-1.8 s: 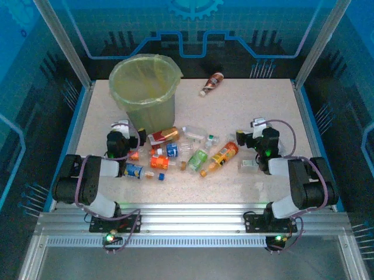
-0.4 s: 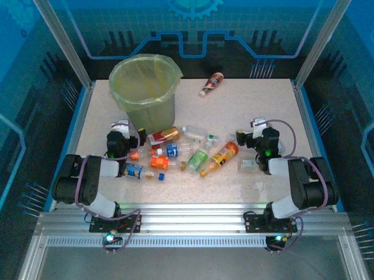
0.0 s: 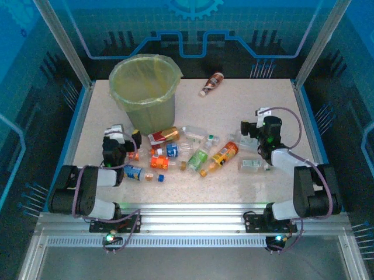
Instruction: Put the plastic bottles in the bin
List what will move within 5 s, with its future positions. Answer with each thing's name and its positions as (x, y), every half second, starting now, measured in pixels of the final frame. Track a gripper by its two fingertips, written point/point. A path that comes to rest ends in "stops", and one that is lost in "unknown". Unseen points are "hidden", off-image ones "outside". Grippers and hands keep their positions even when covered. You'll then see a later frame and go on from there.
blue-label bottle with blue cap: (139, 174) (139, 172) (139, 172) (139, 172) (139, 172) (140, 173) (140, 173) (138, 175) (135, 177) (128, 161) (114, 116)
robot's left gripper: (115, 133)/(135, 131) (108, 127)/(129, 124) (103, 138)/(119, 126) (115, 173)/(123, 155) (119, 185)/(127, 165) (121, 184)/(129, 165) (121, 184)/(130, 165) (121, 186)/(129, 169) (122, 184)/(126, 173) (117, 158)/(121, 149) (105, 114)/(110, 107)
robot's right gripper: (246, 122)/(266, 121) (257, 117)/(278, 121) (262, 127)/(284, 132) (260, 128)/(282, 134) (260, 128)/(282, 134) (260, 128)/(282, 133) (259, 128)/(281, 133) (260, 128)/(282, 133) (260, 129)/(282, 133) (260, 128)/(282, 133) (263, 124)/(286, 130)

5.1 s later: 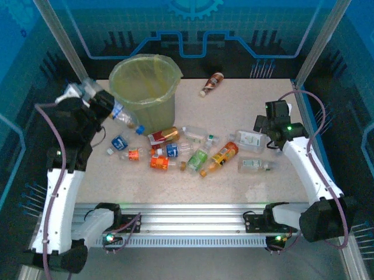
blue-label bottle with blue cap: (111, 106) (118, 51) (133, 58) (148, 66) (162, 73) (158, 82) (153, 91) (146, 93) stops
robot's left gripper: (103, 100)/(108, 94) (110, 41)/(117, 37) (146, 44)/(153, 44) (162, 55)/(169, 56) (164, 72)/(171, 73) (160, 79)/(172, 82) (156, 78)/(171, 80) (129, 70)/(150, 65) (124, 86)/(142, 78) (126, 88)/(143, 79) (128, 88)/(144, 78)
robot's right gripper: (263, 124)/(286, 130) (257, 122)/(279, 129) (252, 122)/(273, 131) (255, 131)/(276, 140) (257, 133)/(278, 143) (257, 136)/(277, 147) (257, 141)/(278, 151) (273, 144)/(293, 155) (271, 138)/(291, 146) (272, 141)/(292, 147) (270, 138)/(289, 143)

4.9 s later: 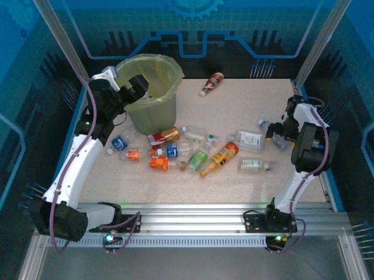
clear bluish bottle with white cap: (275, 135) (269, 129) (265, 125) (267, 123) (268, 122) (261, 109) (235, 98) (208, 98) (192, 100) (187, 100) (171, 80)
robot's left gripper: (128, 88)/(144, 79) (128, 88)/(144, 78) (129, 88)/(145, 78) (129, 88)/(145, 78) (130, 88)/(145, 78) (131, 89)/(147, 79) (140, 90)/(153, 80) (174, 92)/(185, 89) (185, 95)/(195, 94) (190, 95)/(195, 95) (178, 73)/(184, 74)
robot's right gripper: (270, 140)/(289, 145) (266, 135)/(284, 139) (260, 131)/(277, 135) (259, 125)/(276, 128) (262, 128)/(271, 130) (260, 121)/(269, 121) (232, 103)/(241, 101) (198, 110)/(205, 106) (185, 111)/(191, 107) (183, 113)/(190, 108) (195, 114)/(213, 108)

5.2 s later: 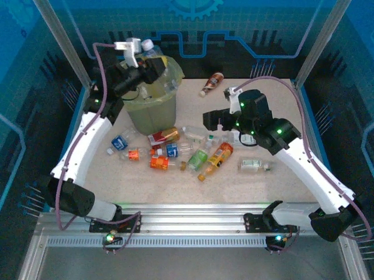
clear bluish bottle with white cap: (160, 66) (148, 64) (147, 78) (157, 95) hidden hidden hidden hidden hidden hidden hidden
clear bottle with green neck band: (255, 165) (255, 165) (255, 165) (255, 165) (255, 165) (255, 165) (255, 165) (251, 162) (250, 160) (250, 158) (251, 156)
robot's left gripper: (159, 59)/(166, 59) (145, 57)/(153, 57) (144, 68)/(155, 70) (144, 78)/(161, 81) (142, 73)/(161, 75) (132, 76)/(152, 75) (127, 87)/(146, 83) (130, 88)/(147, 82) (131, 87)/(148, 81) stops
robot's right gripper: (206, 116)/(227, 111) (241, 127)/(264, 133) (252, 155)/(271, 168) (247, 163)/(263, 178) (247, 159)/(261, 176) (248, 157)/(261, 174) (246, 156)/(259, 173) (243, 158)/(257, 170) (235, 164)/(252, 171) (237, 166)/(252, 171) (245, 165)/(256, 169)

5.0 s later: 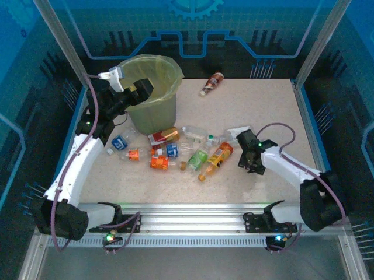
clear bottle with green neck band: (251, 156) (243, 137) (223, 120) (214, 115) (208, 113) (199, 107) (175, 85) (155, 70) (155, 78) (155, 85) (155, 92)
robot's left gripper: (134, 88)/(150, 82) (150, 90)/(165, 85) (181, 93)/(192, 91) (199, 95)/(208, 94) (207, 96)/(210, 96) (206, 94)/(209, 95) (172, 59)/(178, 59) (140, 49)/(149, 49) (139, 62)/(147, 62) (144, 76)/(152, 76) (147, 81)/(159, 80)
robot's right gripper: (245, 164)/(257, 168) (238, 147)/(250, 148) (214, 132)/(225, 127) (200, 128)/(210, 122) (196, 128)/(205, 121) (193, 130)/(210, 118) (203, 132)/(223, 124) (217, 130)/(239, 129) (232, 135)/(254, 141) (232, 141)/(254, 148) (227, 149)/(249, 157)

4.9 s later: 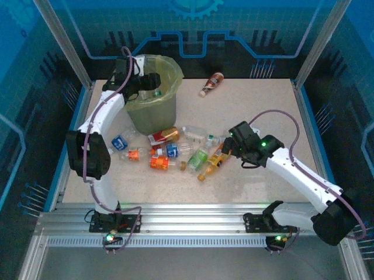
orange drink bottle: (216, 160) (216, 160) (216, 160) (216, 160) (217, 162) (219, 163) (221, 162) (217, 152) (209, 132) (205, 129) (202, 125)
robot's left gripper: (146, 80)/(158, 79) (144, 82)/(161, 79) (135, 82)/(153, 75) (130, 94)/(145, 85) (130, 93)/(145, 84) (130, 93)/(145, 84) (130, 93)/(145, 84) (138, 94)/(153, 86) (176, 94)/(190, 93) (197, 104)/(203, 108) (206, 104)/(209, 106)
robot's right gripper: (229, 148)/(250, 155) (221, 153)/(242, 161) (214, 159)/(235, 166) (208, 164)/(228, 171) (206, 165)/(226, 172) (208, 168)/(227, 173) (213, 170)/(225, 173) (208, 159)/(219, 159) (197, 138)/(208, 135) (191, 135)/(201, 130) (189, 134)/(199, 130)

